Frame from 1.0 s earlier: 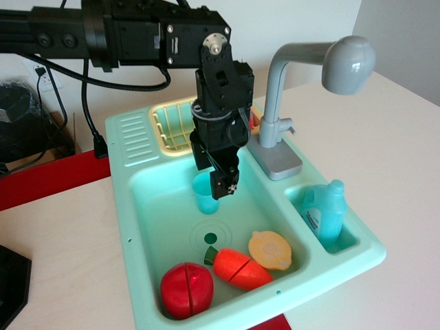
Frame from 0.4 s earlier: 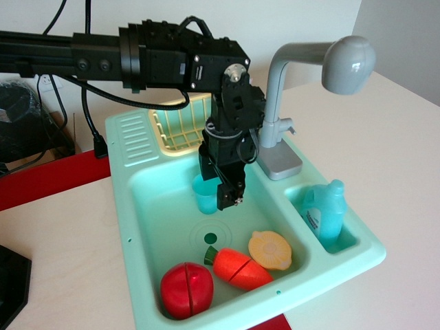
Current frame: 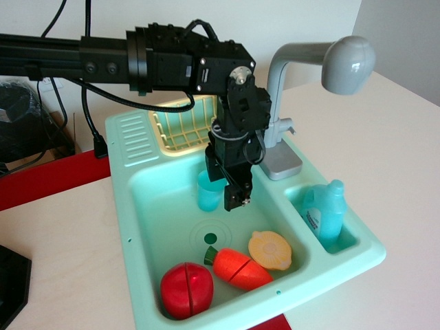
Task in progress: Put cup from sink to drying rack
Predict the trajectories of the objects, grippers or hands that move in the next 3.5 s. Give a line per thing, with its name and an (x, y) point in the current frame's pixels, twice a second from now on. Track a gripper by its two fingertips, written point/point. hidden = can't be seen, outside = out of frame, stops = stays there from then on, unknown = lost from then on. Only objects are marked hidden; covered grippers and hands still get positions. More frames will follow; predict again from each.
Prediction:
small blue plastic cup: (210, 190) (211, 191) (208, 196) (204, 178) (210, 128) (197, 124) (183, 120) (189, 144)
black robot gripper: (228, 210)/(211, 181) (220, 223)/(205, 191) (212, 221)/(206, 198) (203, 183)/(200, 174) (208, 129)/(204, 120) (195, 125)/(191, 118) (182, 122)/(178, 115) (182, 124)/(176, 115)

